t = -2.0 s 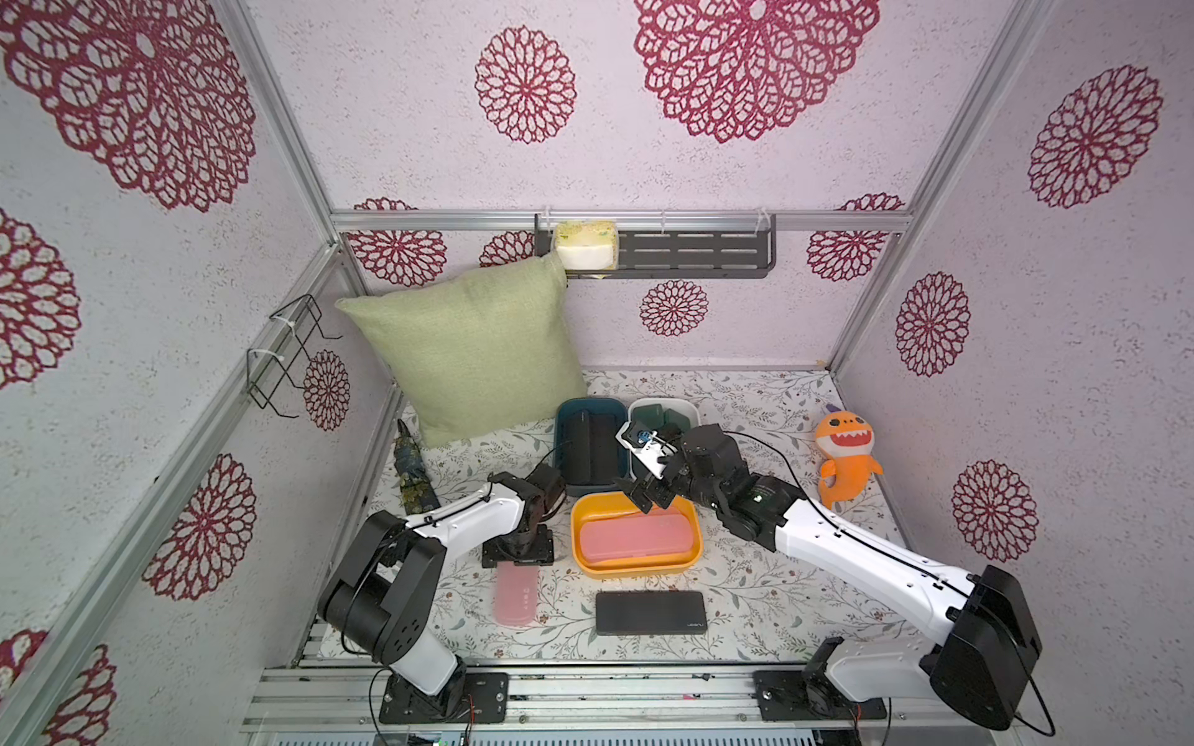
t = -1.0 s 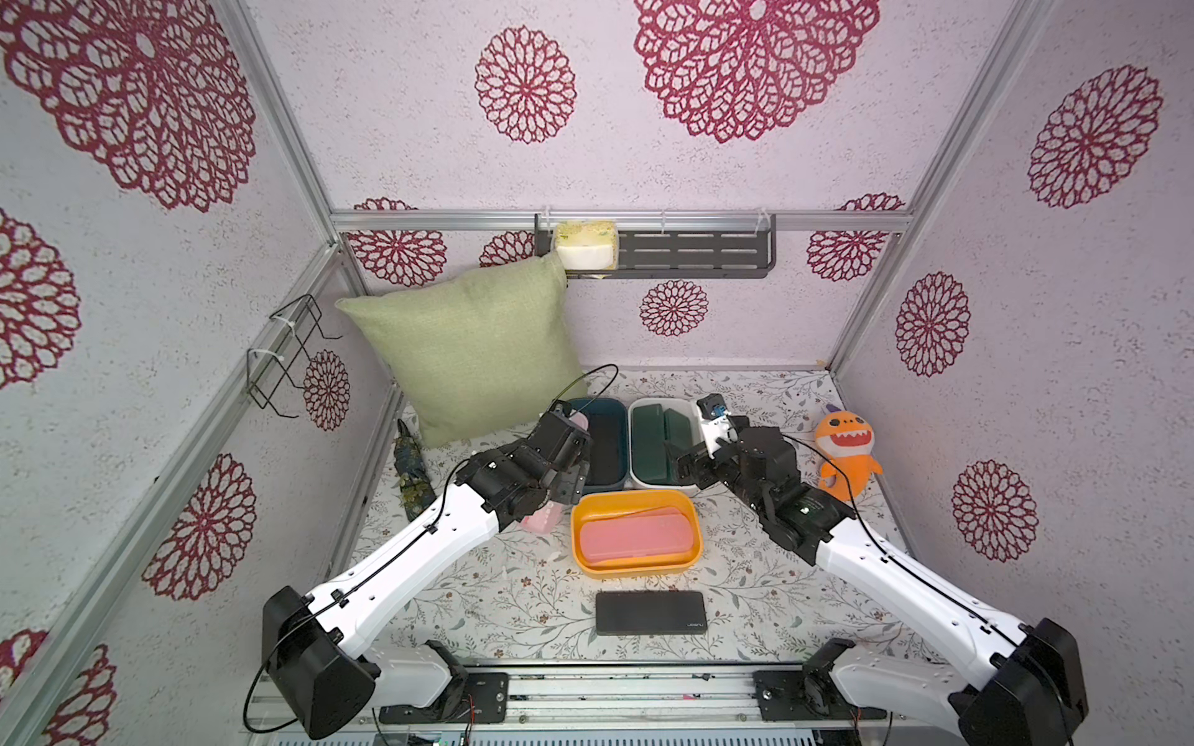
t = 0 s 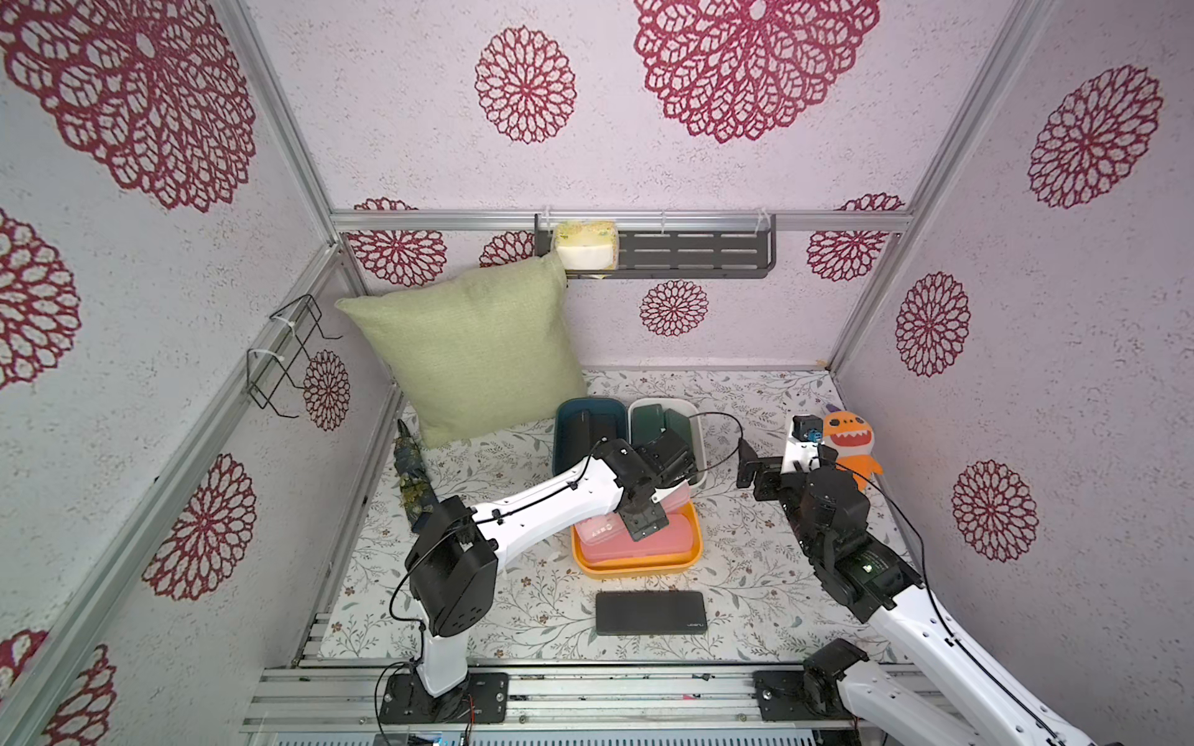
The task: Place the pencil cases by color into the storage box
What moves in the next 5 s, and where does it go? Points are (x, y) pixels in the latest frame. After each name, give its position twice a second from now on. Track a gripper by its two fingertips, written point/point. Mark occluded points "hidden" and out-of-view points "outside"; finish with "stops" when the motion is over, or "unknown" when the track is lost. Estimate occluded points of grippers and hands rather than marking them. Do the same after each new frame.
robot's left gripper: (624, 486)/(645, 523) (629, 506)/(646, 545) (628, 512)/(642, 552) (627, 508)/(643, 554) (633, 503)/(648, 550) (629, 493)/(651, 540) (546, 466)/(591, 485) (494, 448)/(542, 439) (491, 454)/(538, 444) (498, 459)/(544, 452) (501, 461)/(546, 455)
robot's right gripper: (741, 440)/(795, 437) (750, 440)/(805, 440) (753, 439)/(808, 439) (753, 439)/(808, 439) (754, 439)/(809, 439) (772, 437)/(829, 441) (692, 493)/(731, 469) (645, 608)/(650, 553) (649, 644)/(641, 589) stops

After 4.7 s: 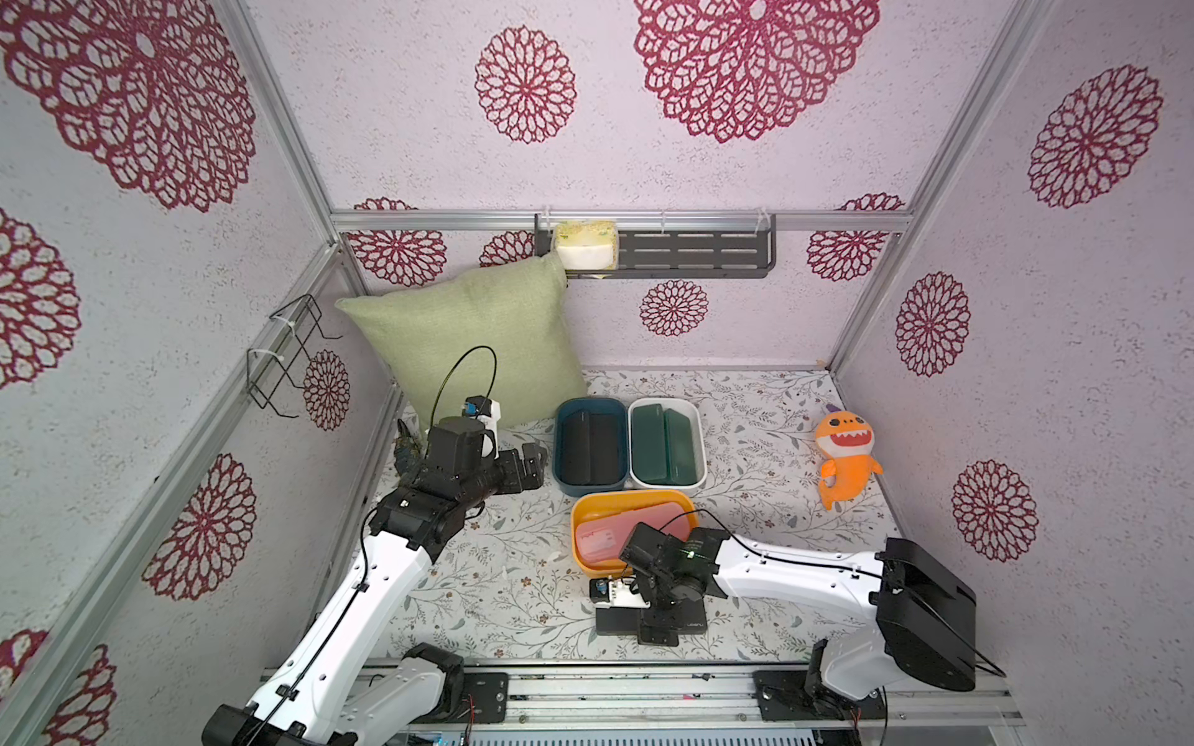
black pencil case: (651, 612) (651, 612) (651, 613) (650, 615) (647, 620) (629, 596) (612, 530) (602, 457) (590, 434) (598, 435) (603, 436)
robot's left gripper: (499, 459)/(545, 453) (501, 461)/(546, 455) (505, 462)/(549, 455) (507, 462)/(551, 456) (507, 457)/(551, 450) (505, 454)/(549, 448) (486, 450)/(533, 442) (484, 450)/(531, 441) (486, 442)/(532, 433) (493, 445)/(538, 436) (498, 448)/(542, 439)
robot's right gripper: (639, 642)/(635, 589) (641, 645)/(639, 592) (641, 647)/(641, 595) (637, 637)/(639, 597) (642, 648)/(641, 608) (615, 626)/(615, 582) (591, 532)/(609, 498) (584, 458)/(612, 442) (573, 426)/(603, 419) (584, 428)/(614, 425) (588, 429)/(618, 427)

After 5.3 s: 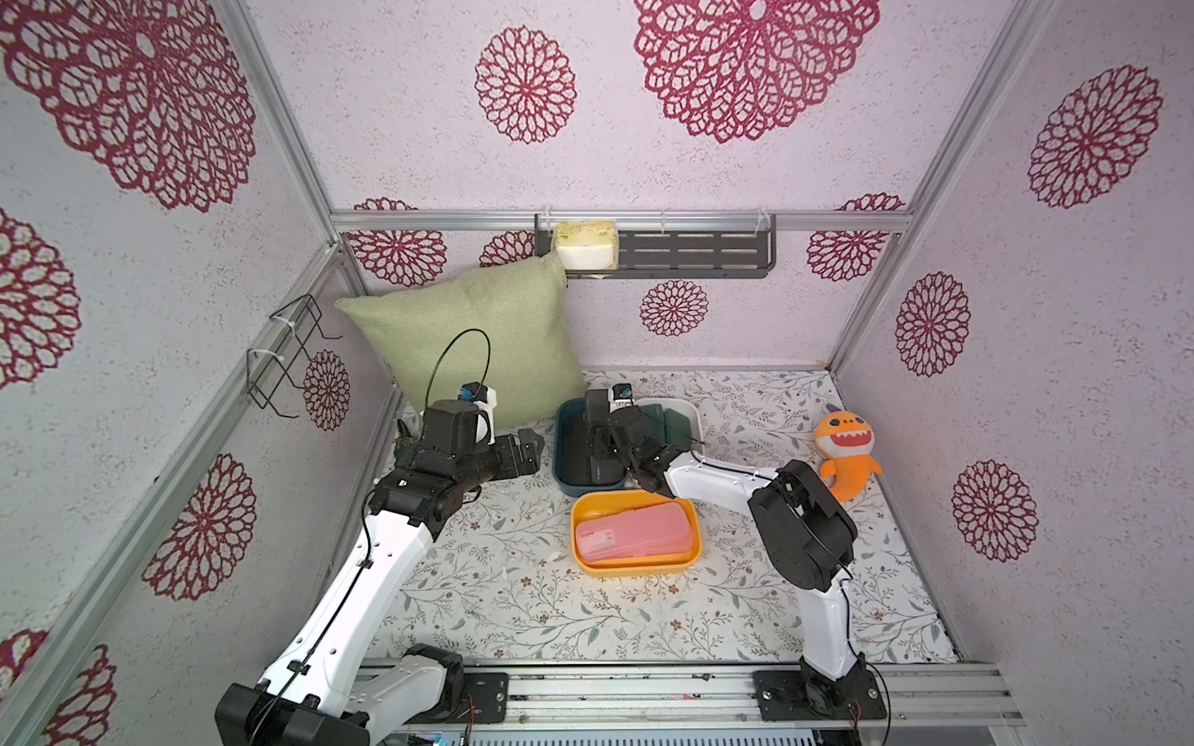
robot's left gripper: (497, 449)/(542, 441) (498, 450)/(542, 442) (501, 452)/(544, 444) (504, 454)/(547, 445) (511, 459)/(552, 448) (518, 471)/(558, 460) (521, 473)/(561, 461) (522, 474)/(561, 462) (523, 474)/(562, 463) (521, 474)/(560, 463) (511, 468)/(553, 457)
robot's right gripper: (589, 427)/(618, 426) (590, 426)/(620, 425) (590, 427)/(620, 426) (590, 431)/(620, 430) (592, 431)/(621, 432) (592, 433)/(621, 437) (591, 434)/(621, 438) (591, 441)/(627, 446) (595, 439)/(632, 443) (593, 440)/(633, 441) (606, 421)/(649, 420)

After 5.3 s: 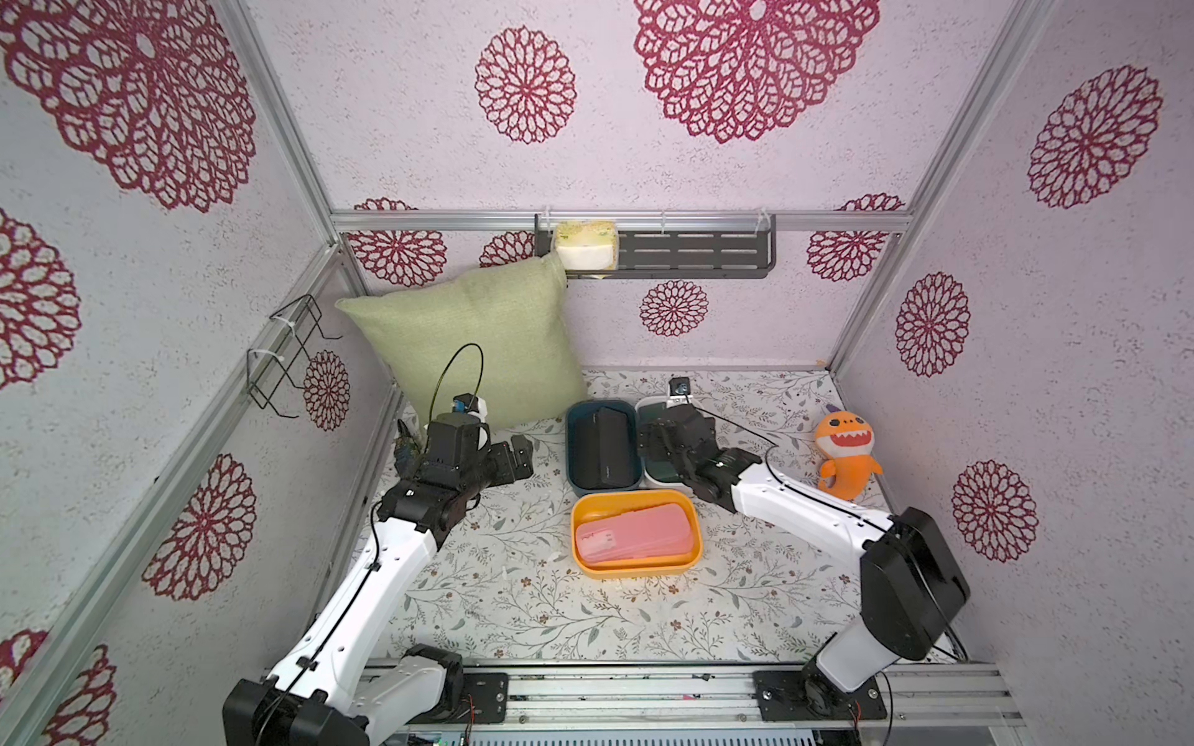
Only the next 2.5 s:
robot's left gripper: (485, 456)/(530, 445) (416, 458)/(467, 440) (399, 487)/(447, 468) (401, 468)/(446, 452) stops
robot's right gripper: (643, 423)/(689, 421) (727, 453)/(774, 451) (754, 478)/(802, 480) (765, 466)/(813, 468) stops

